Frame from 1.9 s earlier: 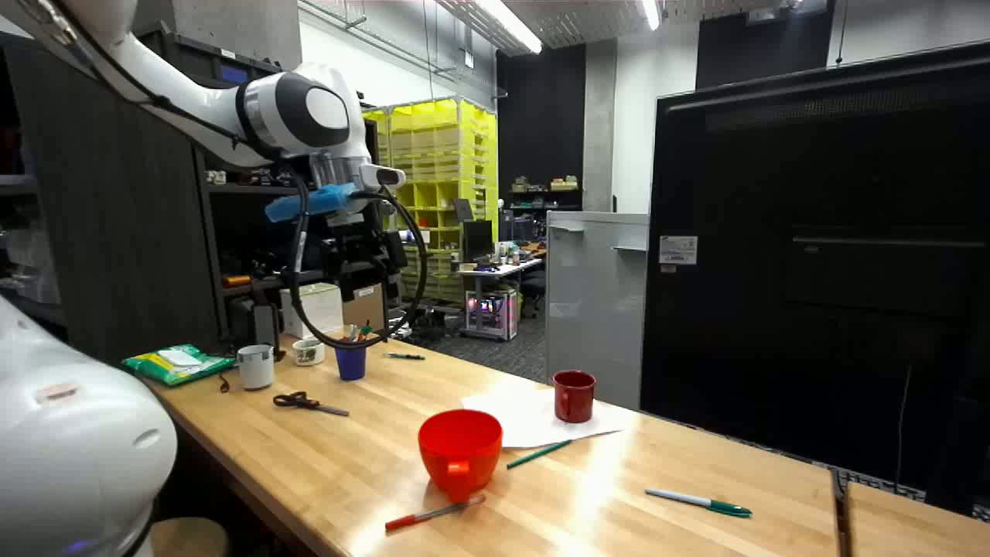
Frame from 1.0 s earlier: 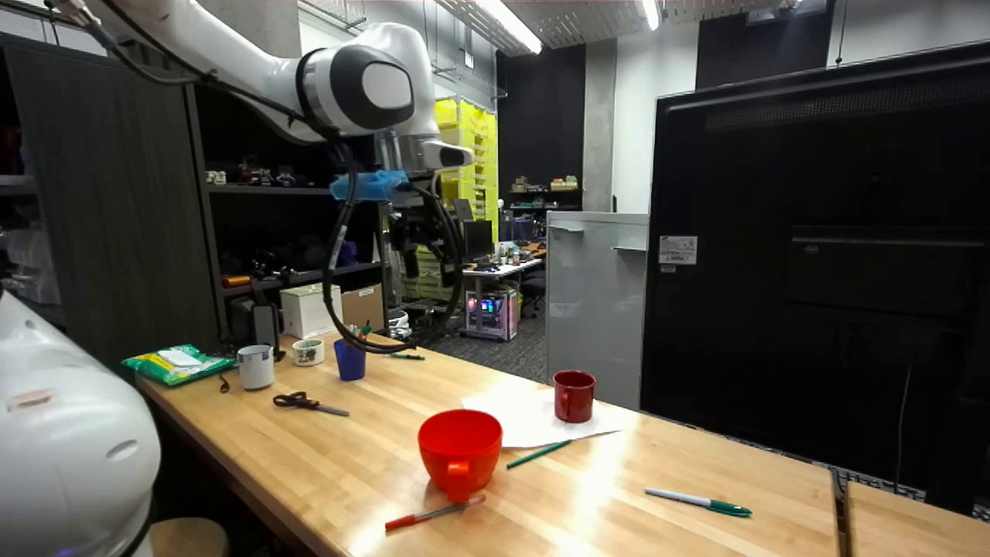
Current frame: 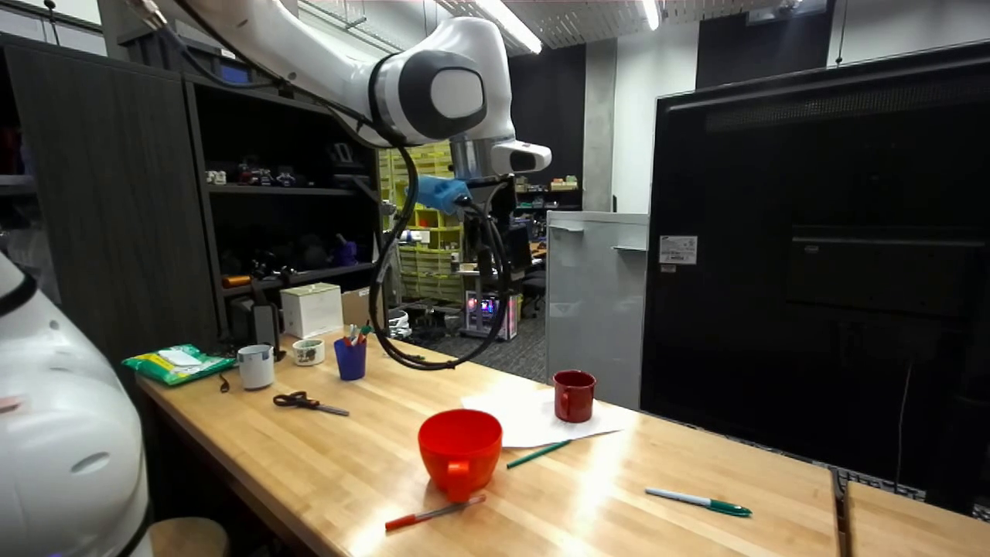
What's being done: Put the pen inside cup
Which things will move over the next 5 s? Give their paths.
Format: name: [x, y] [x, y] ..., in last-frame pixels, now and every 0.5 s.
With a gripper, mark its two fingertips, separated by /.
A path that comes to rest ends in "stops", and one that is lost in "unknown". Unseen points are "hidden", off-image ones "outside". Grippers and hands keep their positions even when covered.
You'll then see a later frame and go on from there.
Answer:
gripper: [517, 297]/[489, 281] [598, 330]/[574, 307] [627, 353]/[604, 327] [624, 374]/[604, 346] [632, 428]/[619, 397] [646, 455]/[639, 424] [664, 480]/[659, 446] [671, 489]/[667, 454] [673, 505]/[670, 469] [674, 516]/[673, 482] [678, 512]/[678, 494]

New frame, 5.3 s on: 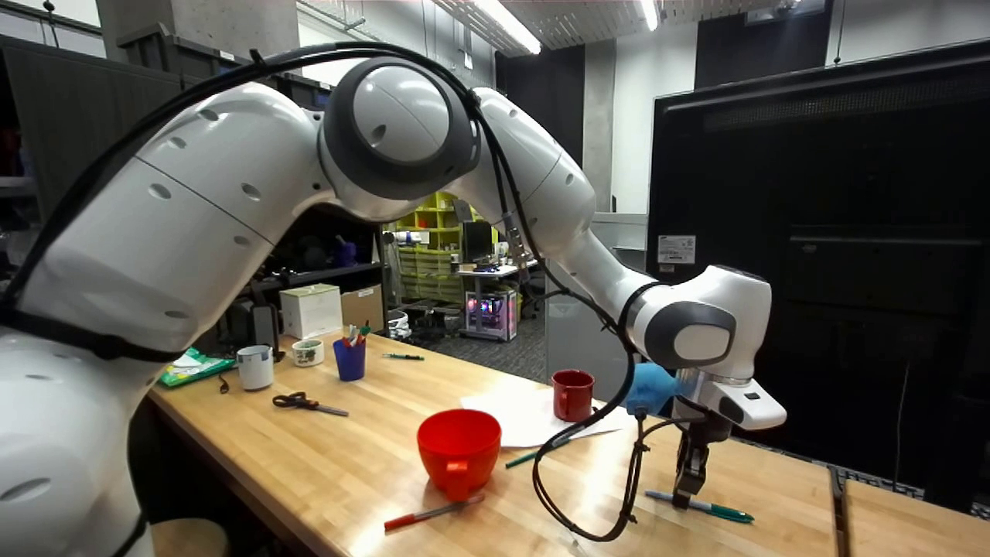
green-capped pen: [701, 506] [701, 506] [701, 506] [713, 484] [726, 452] [731, 423] [732, 422] [692, 364] [640, 304] [571, 288] [518, 297]
gripper: [680, 507]/[680, 501] [680, 505]/[680, 501] [680, 505]/[680, 500] [691, 493]/[691, 489] [710, 443]/[710, 438] [712, 425]/[711, 421] [711, 427]/[710, 422] [693, 384]/[691, 380] [629, 311]/[626, 309] [565, 293]/[561, 292] [513, 305]/[509, 305]

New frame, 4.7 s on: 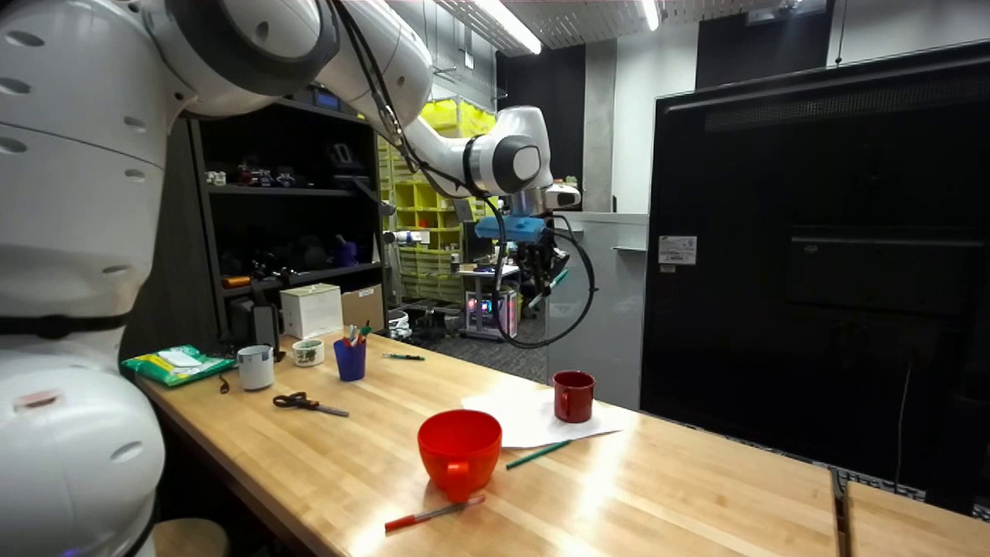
green-capped pen: [549, 288] [503, 302] [502, 305] [493, 301] [453, 284] [399, 265] [381, 274] [364, 283] [359, 296] [358, 311] [357, 315]
gripper: [546, 296]/[542, 295] [499, 310]/[495, 310] [501, 312]/[497, 312] [500, 311]/[495, 311] [453, 281]/[449, 281] [388, 269]/[384, 270] [356, 281]/[352, 282] [356, 283]/[352, 284] [355, 290]/[351, 290] [351, 300]/[348, 300] [351, 302]/[348, 302]

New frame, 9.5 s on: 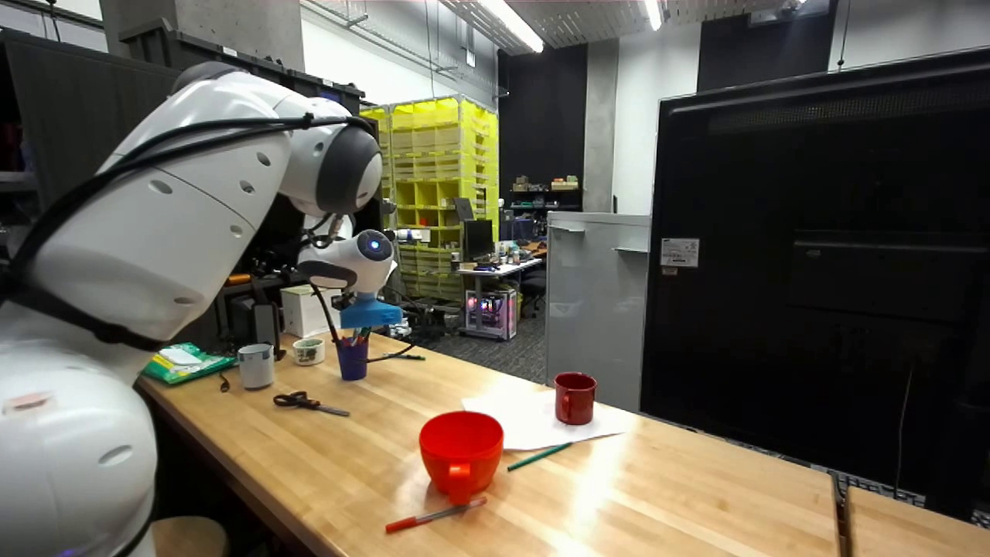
green-capped pen: [365, 326] [363, 318] [362, 309] [363, 303] [368, 302] hidden hidden hidden hidden hidden hidden
gripper: [356, 313]/[352, 313] [356, 313]/[352, 313] [358, 302]/[354, 303] [372, 261]/[368, 260] [386, 284]/[382, 283] [368, 306]/[364, 305] [351, 300]/[347, 300] [348, 306]/[343, 306] [346, 308]/[342, 308] [355, 313]/[350, 313] [361, 315]/[357, 315]

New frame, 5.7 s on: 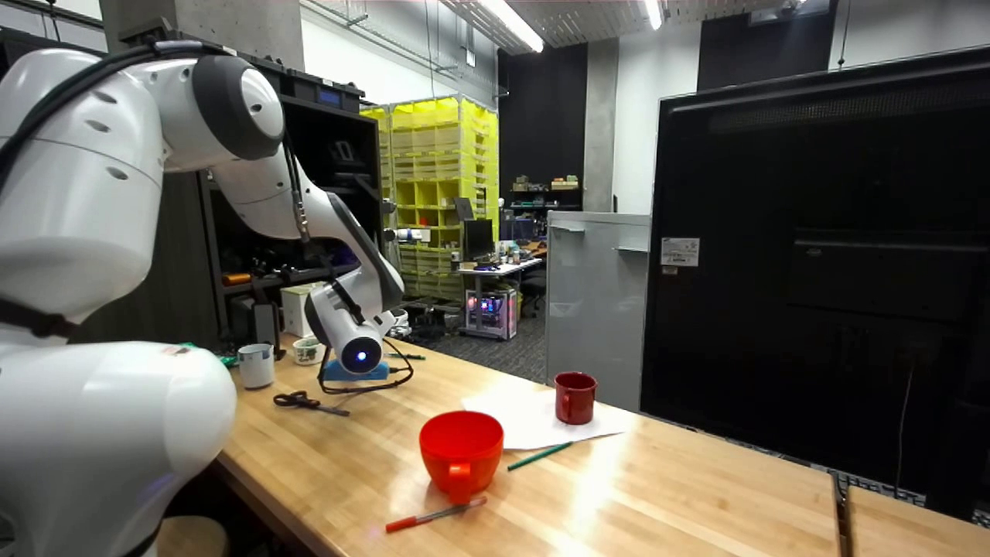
gripper: [351, 321]/[347, 321] [360, 319]/[340, 319] [369, 319]/[334, 318] [369, 312]/[335, 312] [382, 287]/[347, 292] [417, 262]/[384, 276] [441, 270]/[409, 289] [441, 274]/[408, 292] [442, 338]/[405, 351] [443, 386]/[401, 396] [429, 389]/[386, 399]

